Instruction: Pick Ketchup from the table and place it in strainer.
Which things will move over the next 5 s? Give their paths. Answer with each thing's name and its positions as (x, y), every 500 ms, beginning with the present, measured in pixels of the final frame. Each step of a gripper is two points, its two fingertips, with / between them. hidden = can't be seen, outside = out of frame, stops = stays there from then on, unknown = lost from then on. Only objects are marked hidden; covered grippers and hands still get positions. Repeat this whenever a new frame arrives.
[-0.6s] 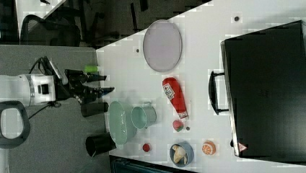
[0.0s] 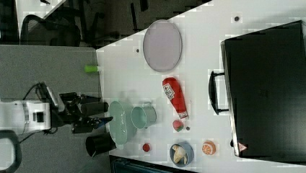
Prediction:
red ketchup bottle: (175, 96) (175, 96) (175, 96) (175, 96) (173, 94) (169, 93) (139, 91) (115, 93) (108, 105) (105, 116) (117, 120)
black robot gripper: (113, 118)/(101, 99) (133, 110)/(122, 98) (153, 103)/(144, 97) (173, 95)/(165, 96) (178, 97)/(170, 97) (180, 98)/(173, 97) (149, 96)/(142, 96) (124, 98)/(118, 98) (116, 110)/(111, 110) (111, 120)/(107, 120) (118, 120)/(114, 120)

